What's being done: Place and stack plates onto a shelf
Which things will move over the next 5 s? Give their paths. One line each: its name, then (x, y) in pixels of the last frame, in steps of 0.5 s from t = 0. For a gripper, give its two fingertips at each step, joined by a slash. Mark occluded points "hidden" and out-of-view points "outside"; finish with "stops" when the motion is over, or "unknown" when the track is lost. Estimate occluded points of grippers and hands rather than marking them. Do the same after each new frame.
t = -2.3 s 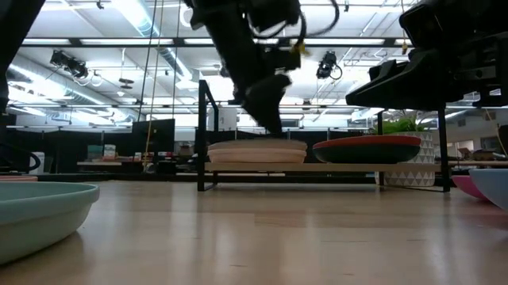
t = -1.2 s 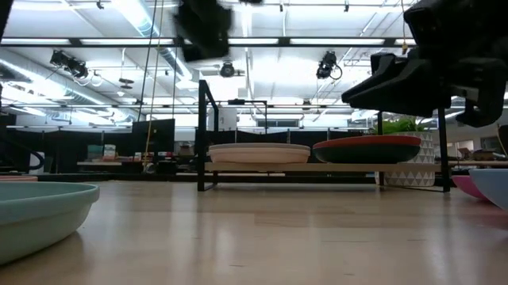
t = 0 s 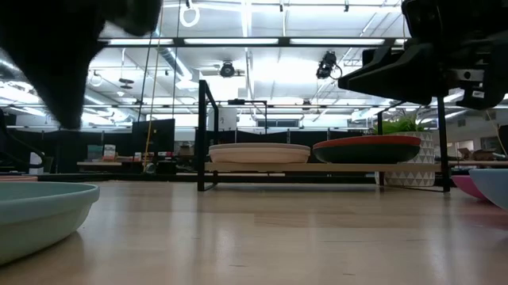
salmon plate: (13, 188) (13, 188) (16, 185) (31, 169) (46, 154) (111, 138) (189, 121) (266, 105) (263, 120) (260, 134) (259, 144)
robot's left gripper: (72, 132)/(74, 133) (28, 143)/(31, 143) (11, 175)/(29, 174) (11, 193)/(22, 193) (40, 163)/(40, 163) outside (272, 31)/(272, 31) (284, 75)/(284, 75) (271, 110)/(272, 110) (269, 117)/(271, 117) (258, 129)/(261, 131)
robot's right gripper: (346, 86)/(338, 85) (354, 81)/(344, 81) (355, 82)/(346, 81) (355, 82)/(346, 82) (355, 82)/(346, 82) (355, 84)/(345, 84) (355, 85)/(345, 84) (356, 88)/(346, 86) (356, 87)/(346, 86) (357, 89)/(347, 88) (365, 88)/(354, 87)

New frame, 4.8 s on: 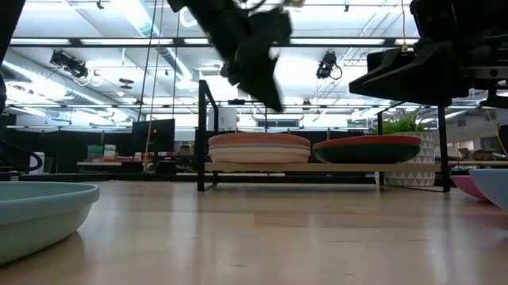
mint green plate: (36, 219) (36, 219) (36, 219) (36, 219) (42, 153) (35, 133) (31, 201) (40, 223) (52, 228) (194, 121) (300, 78)
robot's left gripper: (279, 112)/(283, 112) (256, 136)/(259, 138) (257, 94)/(261, 85) (114, 107)/(111, 94) (60, 187)/(42, 190) (60, 197)/(41, 202) (70, 177)/(53, 176) (53, 196)/(32, 199) (39, 206)/(39, 206) (215, 110)/(215, 110) (272, 76)/(272, 76)
robot's right gripper: (360, 90)/(349, 89) (366, 88)/(355, 87) (365, 92)/(354, 91) (364, 90)/(353, 89) (364, 87)/(353, 86) (364, 87)/(353, 86) (364, 86)/(353, 86) (364, 86)/(353, 86) (364, 86)/(353, 86) (373, 91)/(360, 92) (416, 84)/(397, 87)

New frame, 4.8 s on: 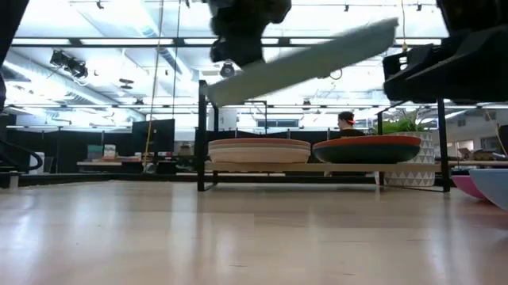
mint green plate: (300, 66) (299, 95) (278, 105) (265, 118) (262, 133) (260, 139) (260, 139) (259, 139) (259, 142) stops
robot's left gripper: (261, 85)/(261, 85) (266, 85)/(267, 85) (248, 93)/(248, 93) (238, 104)/(239, 104) (244, 104)/(248, 105) (278, 114)/(282, 114) (298, 123)/(303, 126) (296, 128)/(301, 132) (287, 130)/(292, 133) (330, 85)/(336, 83) (355, 109)/(355, 109)
robot's right gripper: (400, 88)/(383, 90) (424, 81)/(404, 84) (424, 83)/(404, 85) (424, 82)/(405, 85) (425, 85)/(405, 86) (424, 83)/(405, 85) (424, 84)/(405, 86) (424, 84)/(405, 86) (425, 85)/(405, 86) (426, 88)/(406, 90) (428, 96)/(411, 94)

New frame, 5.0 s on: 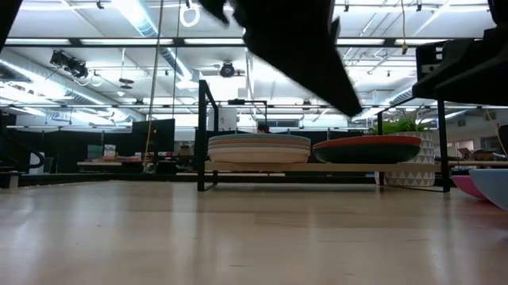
blue plate: (494, 187) (494, 187) (494, 187) (494, 187) (488, 182) (466, 163) (445, 145) (405, 100) (372, 118) (362, 129) (364, 136)
robot's left gripper: (356, 111)/(356, 111) (282, 140)/(277, 144) (195, 87)/(195, 87) (177, 65)/(176, 64) (147, 25)/(146, 25) (145, 35)/(145, 35) (144, 42)/(144, 42) (142, 54)/(141, 54) (150, 50)/(149, 50) (165, 70)/(165, 70) (164, 72)/(164, 72)
robot's right gripper: (428, 96)/(411, 94) (392, 65)/(381, 70) (411, 81)/(397, 89) (477, 167)/(434, 177) (503, 171)/(455, 179) (487, 205)/(477, 206) (402, 146)/(401, 146) (345, 90)/(345, 91) (349, 109)/(349, 109) (349, 118)/(349, 119) (347, 110)/(347, 112)

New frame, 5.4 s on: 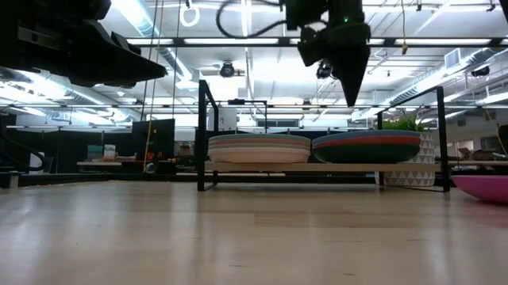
magenta plate: (487, 188) (487, 188) (487, 188) (478, 185) (443, 155) (371, 85) (362, 89) (370, 111) (377, 134) stops
robot's left gripper: (164, 72)/(164, 71) (167, 59)/(167, 59) (168, 53)/(168, 53) (168, 53)/(168, 53) (168, 55)/(167, 55) (168, 55)/(167, 55) (167, 59)/(166, 59) (167, 59)/(166, 59) (164, 59)/(163, 58) outside (102, 6)/(101, 5)
robot's right gripper: (353, 104)/(353, 107) (455, 122)/(450, 124) outside outside outside (409, 50)/(408, 51) (385, 92)/(384, 92) (394, 127)/(393, 126) (379, 106)/(375, 106) (375, 64)/(369, 71) (408, 46)/(397, 57)

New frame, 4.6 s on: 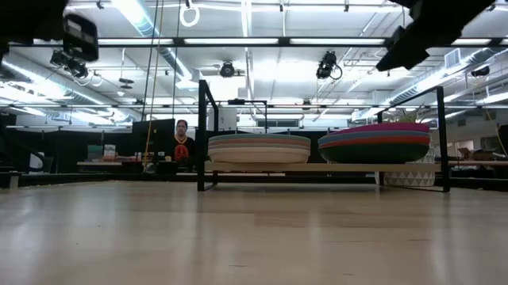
salmon plate: (259, 148) (259, 148) (268, 146) (269, 146) (271, 146) (267, 145) (259, 144) (252, 144) (245, 145) stops
mint green plate: (259, 143) (259, 143) (268, 142) (269, 141) (271, 141) (267, 141) (259, 140) (252, 140) (245, 140) stops
blue plate: (374, 142) (374, 142) (380, 142) (381, 142) (383, 142) (382, 141) (377, 139) (372, 139) (366, 139) stops
magenta plate: (378, 135) (378, 135) (384, 135) (385, 135) (387, 135) (386, 134) (381, 132) (376, 132) (371, 132) stops
cream plate: (260, 152) (260, 152) (268, 151) (269, 151) (271, 150) (267, 150) (259, 149) (252, 149) (245, 149) stops
pale pink plate: (259, 156) (259, 156) (268, 155) (269, 155) (271, 154) (267, 154) (259, 153) (252, 153) (245, 154) stops
red plate: (374, 146) (374, 146) (381, 146) (382, 146) (384, 146) (382, 146) (378, 144) (372, 144) (367, 144) stops
dark green plate: (374, 153) (374, 153) (381, 153) (382, 153) (384, 153) (382, 152) (378, 151) (372, 151) (367, 151) stops
wooden shelf with black frame: (323, 158) (323, 158) (331, 158) (332, 158) (334, 158) (331, 158) (324, 157) (317, 157) (310, 157) stops
robot's left gripper: outside (104, 4)/(103, 4) (113, 26)/(112, 26) (119, 46)/(119, 46) (118, 53)/(118, 53) (119, 47)/(118, 46) (119, 47)/(118, 46) (119, 46)/(118, 46) (119, 46)/(118, 46) (119, 46)/(118, 46) (112, 48)/(111, 48)
robot's right gripper: (385, 62)/(377, 70) (412, 52)/(401, 62) (427, 68)/(415, 77) (434, 64)/(421, 72) (403, 41)/(400, 45) (396, 58)/(397, 65) (390, 39)/(389, 46) (375, 72)/(376, 76) (368, 68)/(369, 72) (359, 58)/(360, 62) (369, 61)/(369, 66)

